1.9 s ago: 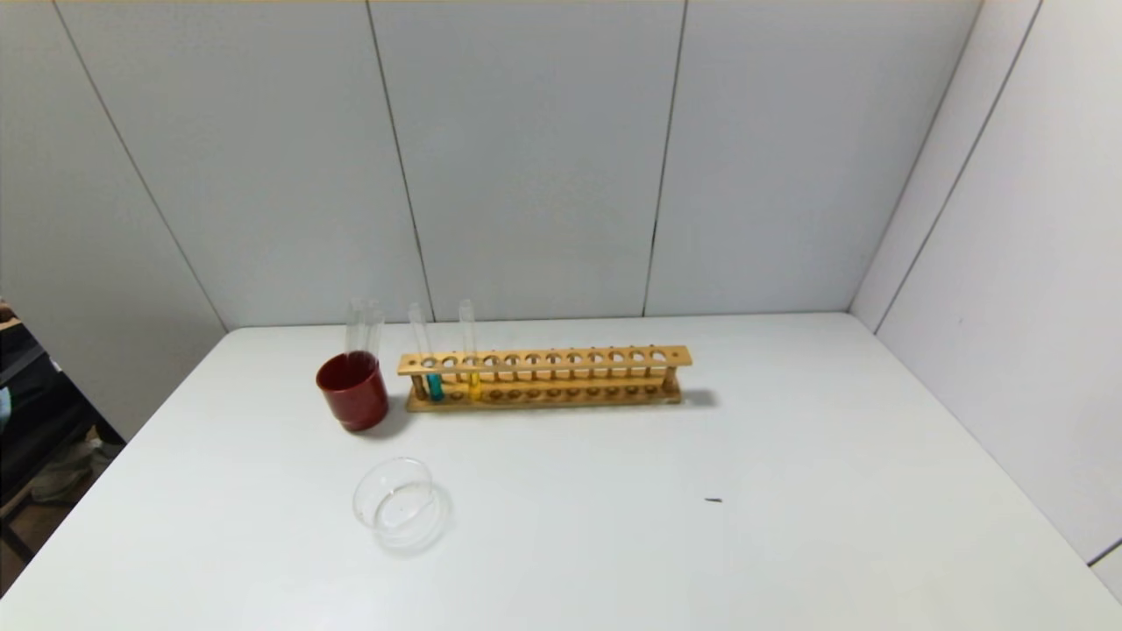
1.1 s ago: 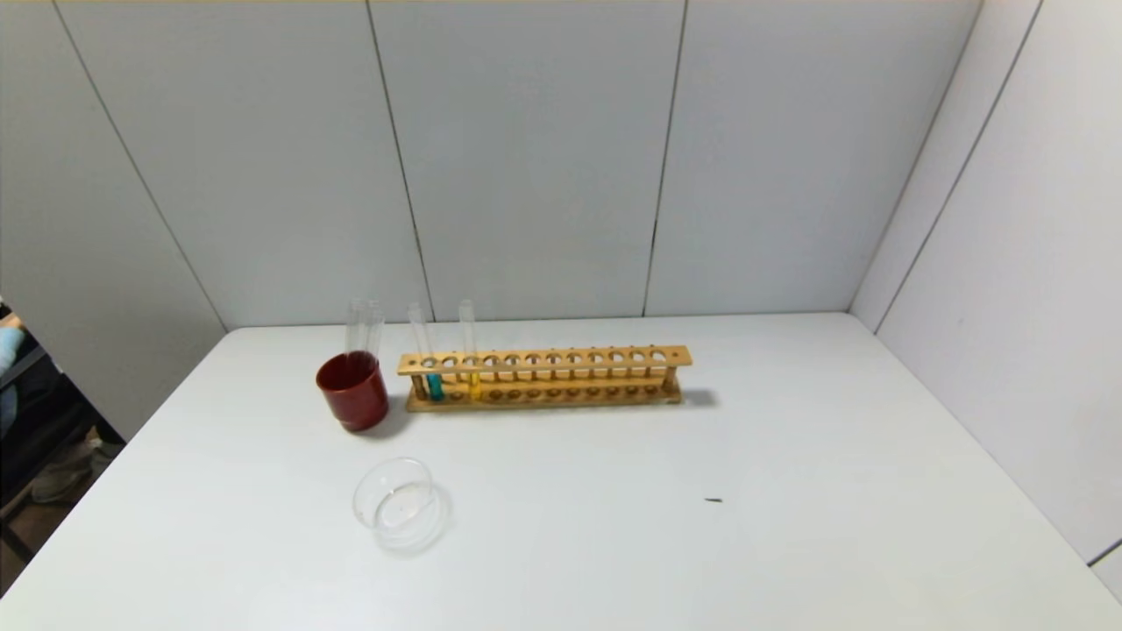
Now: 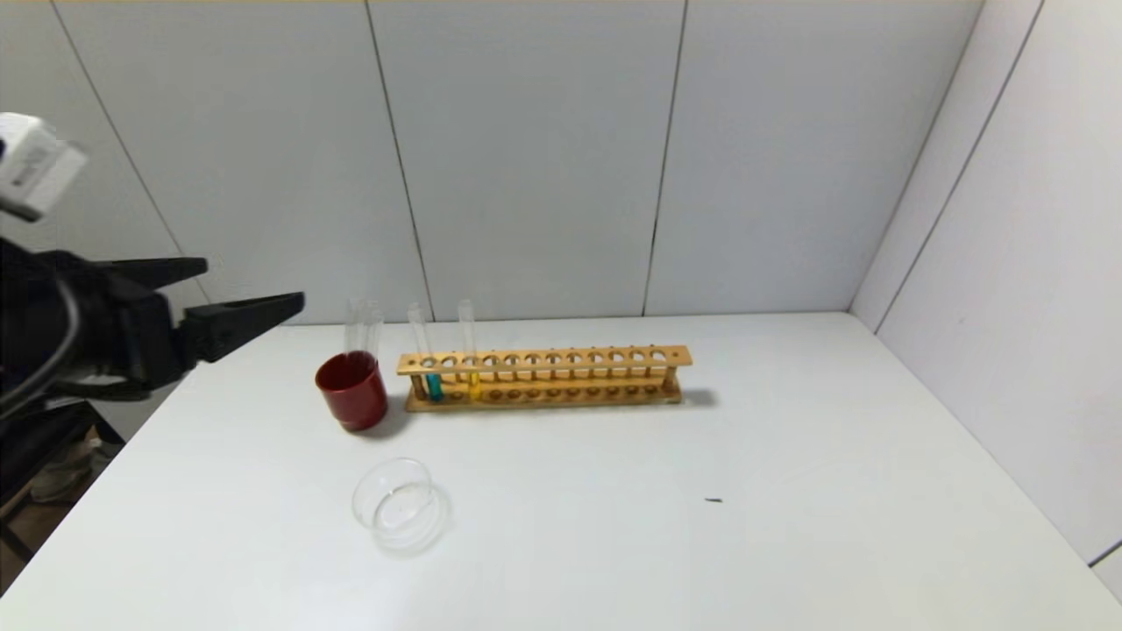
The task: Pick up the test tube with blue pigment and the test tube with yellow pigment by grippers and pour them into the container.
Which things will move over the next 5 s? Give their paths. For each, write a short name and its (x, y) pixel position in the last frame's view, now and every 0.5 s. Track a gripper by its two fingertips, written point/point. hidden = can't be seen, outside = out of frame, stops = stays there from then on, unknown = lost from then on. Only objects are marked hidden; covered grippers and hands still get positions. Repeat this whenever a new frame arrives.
test tube with blue pigment: (426, 352) (426, 352) (426, 352) (426, 352) (426, 352) (426, 352) (426, 352) (419, 330) (383, 283) (323, 359) (256, 433)
robot's left gripper: (197, 259)/(289, 287) (340, 282)/(412, 300) (368, 314)/(433, 324) (381, 318)/(443, 324) (388, 317)/(449, 322) (397, 317)/(450, 323) (421, 317)/(433, 318) (418, 293)/(428, 294) (372, 223)/(384, 225) (327, 306)/(339, 314) (271, 400)/(280, 414)

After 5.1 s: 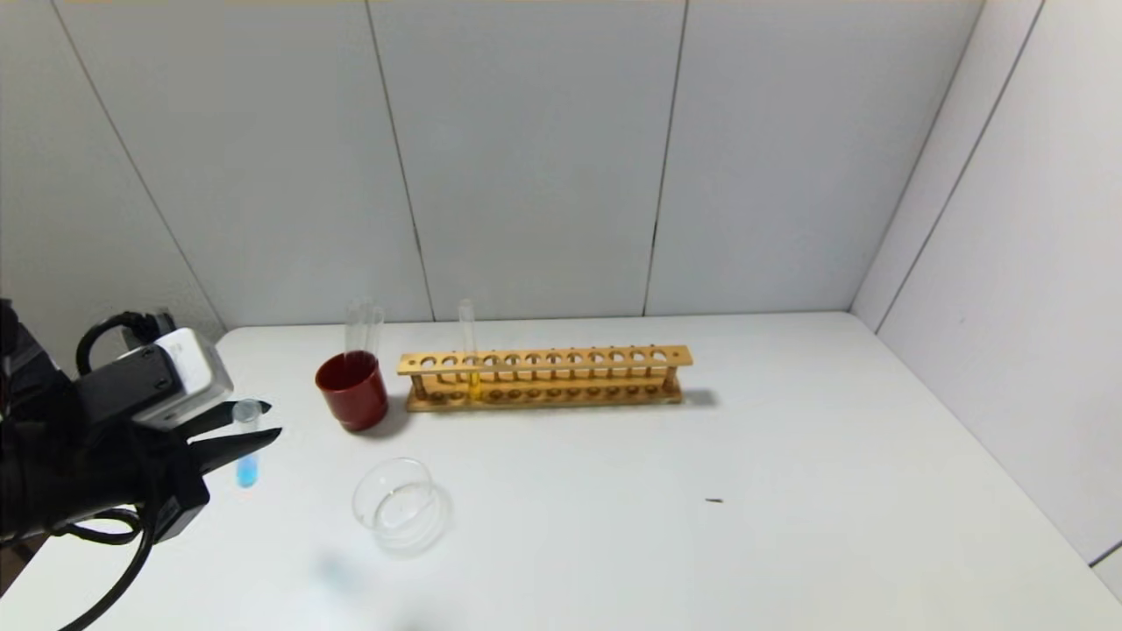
test tube with blue pigment: (247, 443) (237, 472) (251, 449) (277, 429) (299, 420) (314, 416) (326, 411) (335, 409) stops
robot's left gripper: (265, 405)/(274, 420) (259, 455)/(261, 473) (275, 435)/(273, 452) (288, 422)/(284, 437) (315, 414)/(309, 428) (342, 410)/(335, 423) (351, 415)/(343, 426) (360, 417)/(352, 428) stops

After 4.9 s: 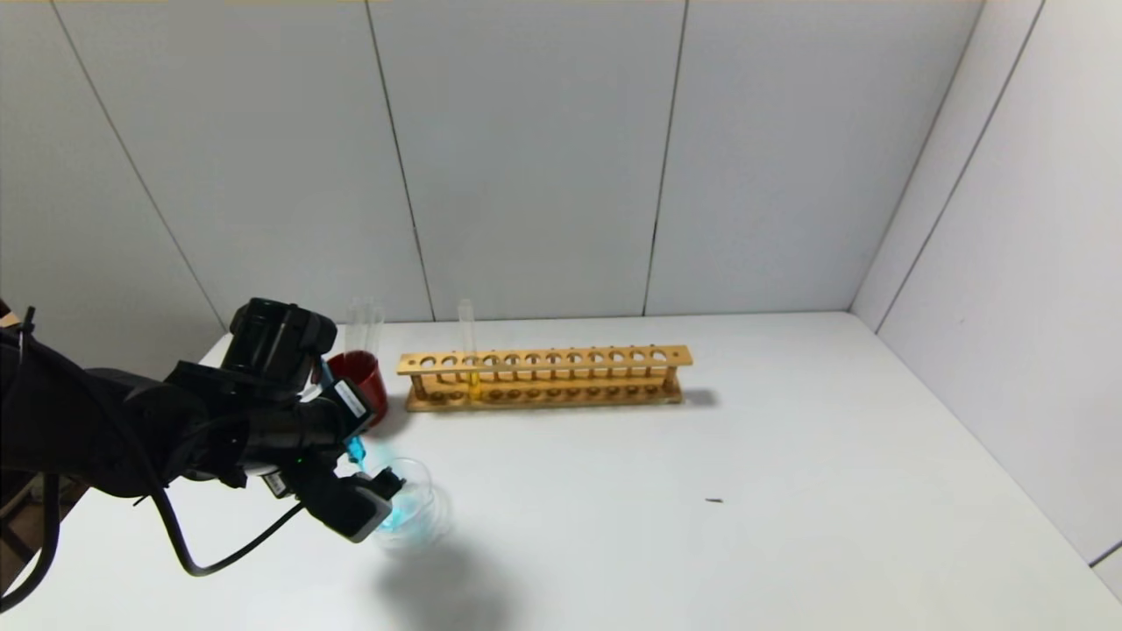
test tube with blue pigment: (340, 408) (349, 407) (352, 404) (355, 402) (356, 396) (358, 391) (360, 387) (360, 376) (356, 370) (332, 369) (312, 352)
robot's left gripper: (361, 424)/(350, 434) (368, 422)/(358, 431) (371, 420)/(360, 428) (371, 420)/(359, 427) (372, 415)/(360, 421) (370, 416)/(358, 422) (373, 418)/(361, 424) (376, 394)/(363, 399) (372, 397)/(360, 401) (366, 379)/(359, 391) (361, 304)/(372, 314)

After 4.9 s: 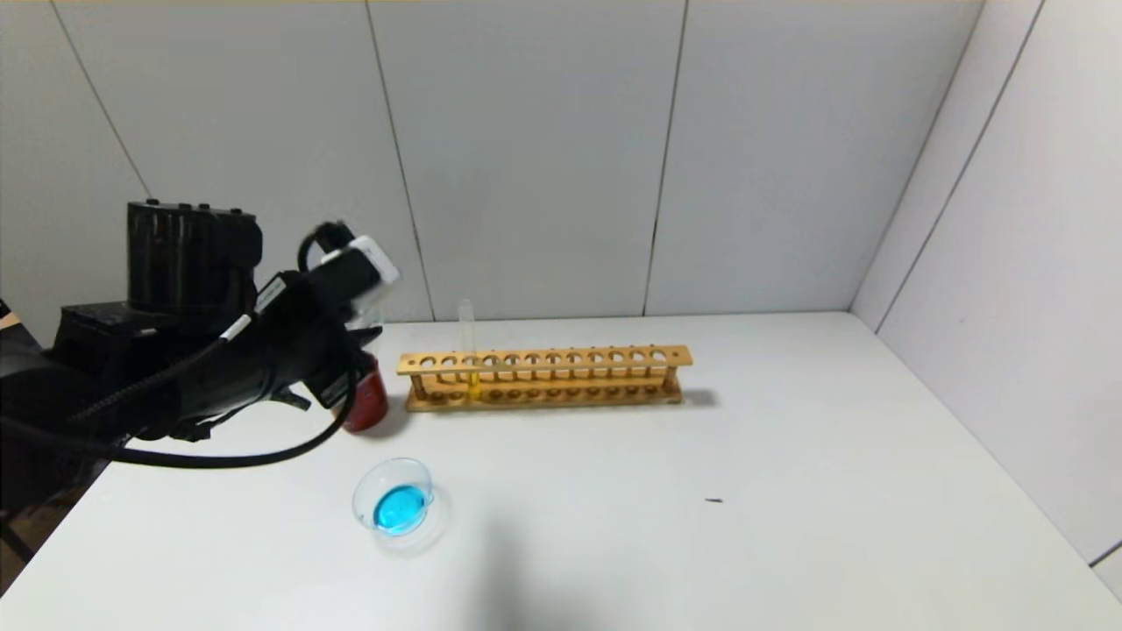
test tube with blue pigment: (312, 359) (314, 307) (314, 320) (314, 339) (327, 357) (339, 375) (344, 384) (344, 384) (344, 384) (344, 384) hidden
robot's left gripper: (364, 314)/(373, 326) (304, 265)/(318, 268) (295, 263)/(307, 265) (292, 293)/(304, 294) (311, 305)/(323, 306) (295, 305)/(339, 310) (269, 289)/(343, 298) (256, 273)/(334, 283) (299, 294)/(381, 318) (357, 371)/(436, 396) (402, 374)/(474, 399)

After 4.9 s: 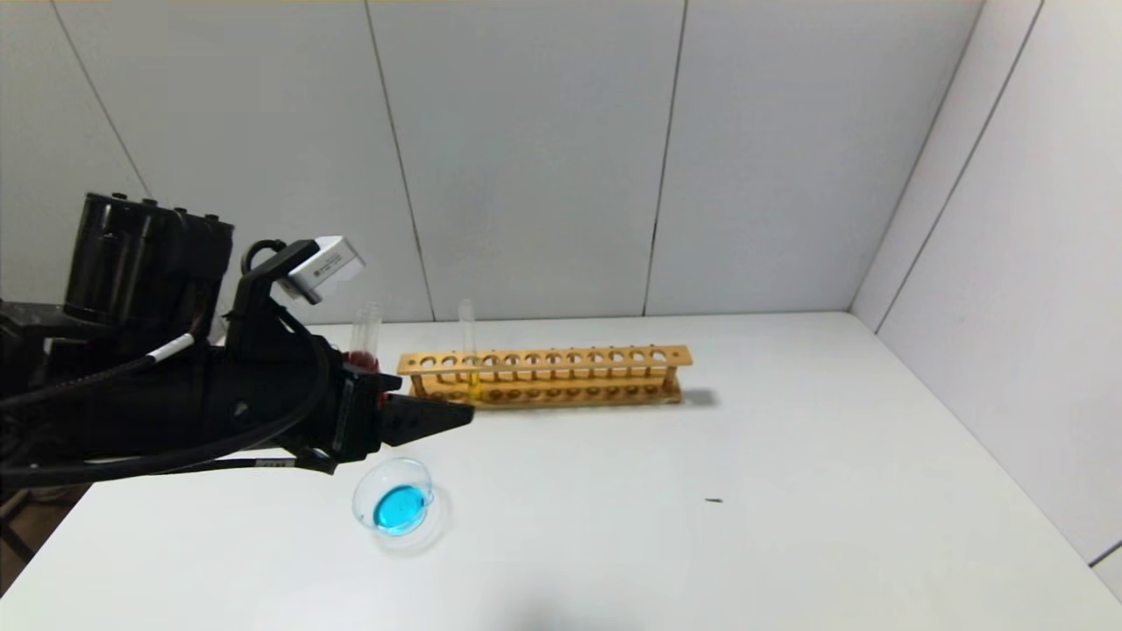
test tube with yellow pigment: (470, 351) (470, 351) (470, 351) (470, 351) (472, 351) (465, 333) (452, 305) (439, 276) (375, 324) hidden hidden
robot's left gripper: (396, 376)/(468, 403) (423, 345)/(493, 358) (437, 319)/(504, 330) (447, 305)/(511, 316) (471, 311)/(495, 315) (478, 313)/(488, 315) (474, 282)/(485, 284) (449, 210)/(462, 214) (398, 276)/(409, 289) (367, 337)/(371, 353) (355, 382)/(354, 399)

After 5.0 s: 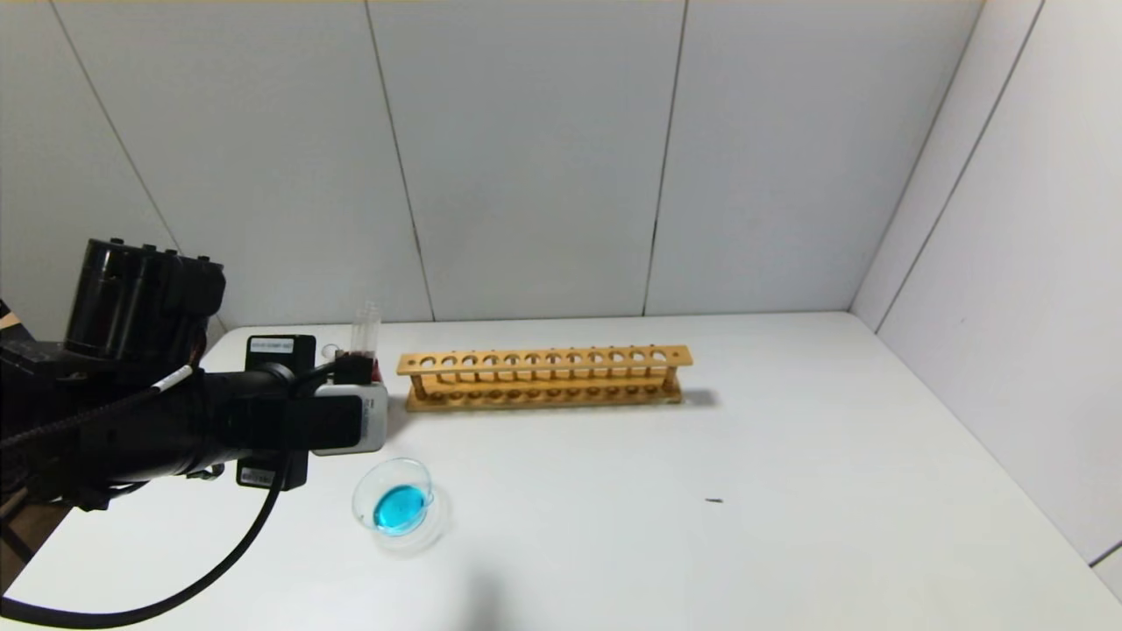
test tube with yellow pigment: hidden hidden hidden (371, 430) (365, 432) (379, 403) (387, 375) (373, 375) (363, 376) (358, 379) (354, 382)
robot's left gripper: (355, 382)/(354, 399) (372, 391)/(371, 409) (382, 403)/(381, 421) (394, 414)/(393, 432) (384, 416)/(383, 434) (404, 390)/(403, 406) (417, 378)/(416, 393) (390, 378)/(389, 392) (378, 379)/(376, 393) (372, 389)/(369, 403) (373, 395)/(369, 408)

